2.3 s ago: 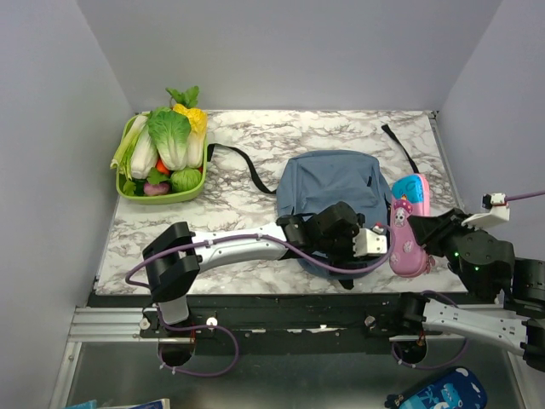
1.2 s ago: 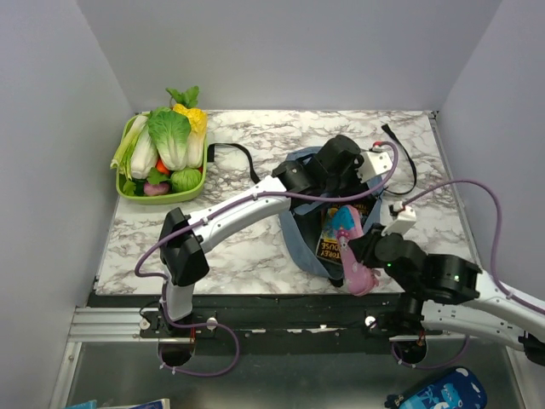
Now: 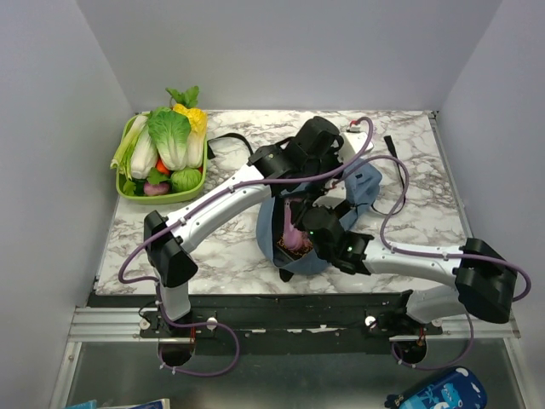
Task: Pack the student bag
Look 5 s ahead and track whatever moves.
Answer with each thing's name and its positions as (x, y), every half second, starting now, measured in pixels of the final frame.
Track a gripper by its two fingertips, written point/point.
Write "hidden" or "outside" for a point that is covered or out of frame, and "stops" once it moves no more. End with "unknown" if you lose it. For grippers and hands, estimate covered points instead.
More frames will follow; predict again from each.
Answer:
blue backpack: (315, 213) (316, 214) (318, 219) (320, 222) (320, 222) (320, 222) (320, 221) (322, 223) (322, 223) (322, 223) (317, 216)
pink pencil case: (295, 217) (292, 219) (297, 227) (300, 232) (298, 227) (298, 225) (297, 223) hidden hidden hidden hidden
Treehouse paperback book: (306, 231) (309, 233) (325, 236) (333, 237) (331, 238) (330, 240) (329, 242) hidden hidden hidden hidden
robot's left gripper: (334, 173)/(334, 173) (337, 183)/(337, 183) (343, 195)/(343, 195) (344, 196)/(344, 196) (344, 196)/(344, 196) (344, 197)/(344, 197) (344, 189)/(345, 191) (327, 183)/(335, 208) (282, 151)/(299, 167) (277, 170)/(296, 180) (280, 187)/(280, 187)
robot's right gripper: (293, 202)/(299, 203) (293, 208)/(310, 214) (291, 225)/(304, 225) (299, 260)/(299, 260) (301, 258)/(301, 258) (297, 238)/(305, 238) (279, 294)/(307, 287) (311, 270)/(339, 272) (330, 241)/(355, 248) (366, 228)/(394, 241) (357, 210)/(379, 220)

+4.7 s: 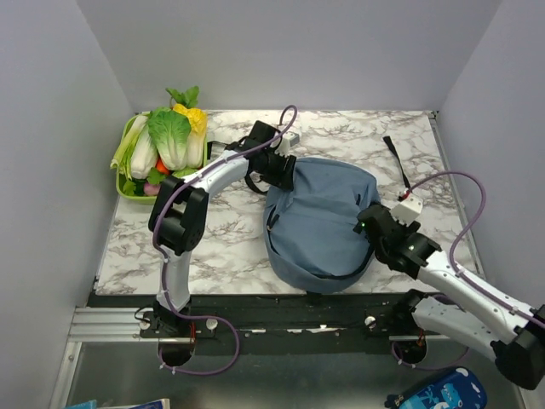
blue backpack: (322, 223) (314, 212) (312, 209) (313, 209) (314, 208) (315, 208) (316, 208) (317, 208) (316, 208) stops
robot's left gripper: (281, 183)/(292, 188) (270, 187)/(270, 187) (267, 183)/(276, 187) (261, 205)/(272, 208) (267, 201)/(272, 203) (271, 197)/(271, 197) (274, 196)/(274, 196) (274, 195)/(274, 195) (272, 194)/(272, 194) (269, 189)/(269, 189) (266, 179)/(269, 179)
robot's right gripper: (364, 221)/(390, 234) (350, 196)/(372, 205) (305, 183)/(328, 185) (279, 208)/(300, 208) (274, 219)/(294, 218) (271, 220)/(288, 219) (269, 213)/(282, 213) (275, 211)/(275, 211) (283, 215)/(283, 215) (299, 239)/(299, 239) (332, 252)/(332, 252)

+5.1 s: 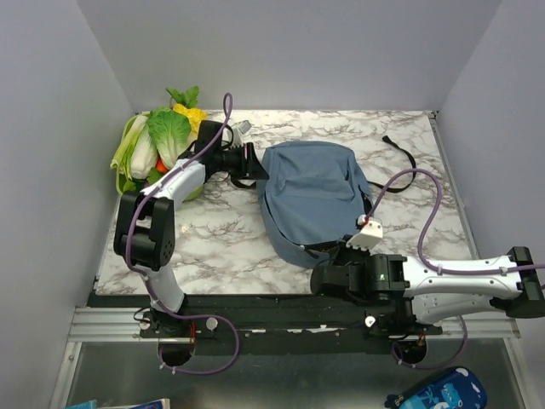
robot's left gripper: (262, 177)/(269, 176) (278, 216)/(285, 226) (278, 226)/(277, 247) (285, 228)/(284, 251) (288, 228)/(288, 246) (285, 228)/(286, 244) (283, 227)/(285, 242) (284, 229)/(285, 242) (282, 228)/(283, 237) (303, 235)/(305, 251) (311, 241)/(313, 258)
robot's right gripper: (332, 250)/(332, 250) (314, 241)/(318, 242) (309, 253)/(327, 247) (305, 263)/(318, 260) (308, 257)/(320, 255) (305, 254)/(316, 251) (305, 255)/(310, 253) (311, 254)/(311, 254) (335, 256)/(335, 256) (328, 253)/(328, 253) (327, 255)/(327, 255)

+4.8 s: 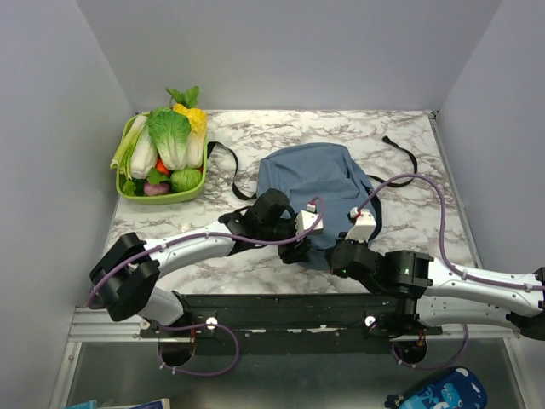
blue backpack: (318, 205) (316, 206) (314, 208) (312, 209) (303, 208) stops
robot's left gripper: (309, 243)/(311, 260) (319, 248)/(320, 264) (318, 255)/(318, 255) (300, 258)/(300, 258) (266, 243)/(266, 243) (286, 244)/(285, 260) (303, 243)/(306, 258) (311, 249)/(314, 261) (307, 257)/(307, 257) (293, 268)/(293, 269) (287, 188)/(296, 217)
robot's right gripper: (327, 254)/(327, 254) (327, 256)/(327, 256) (330, 258)/(330, 258) (343, 256)/(343, 256) (348, 249)/(348, 249) (336, 243)/(336, 243) (334, 242)/(334, 242) (330, 242)/(330, 242) (343, 236)/(343, 236) (348, 229)/(348, 229) (364, 212)/(371, 215)

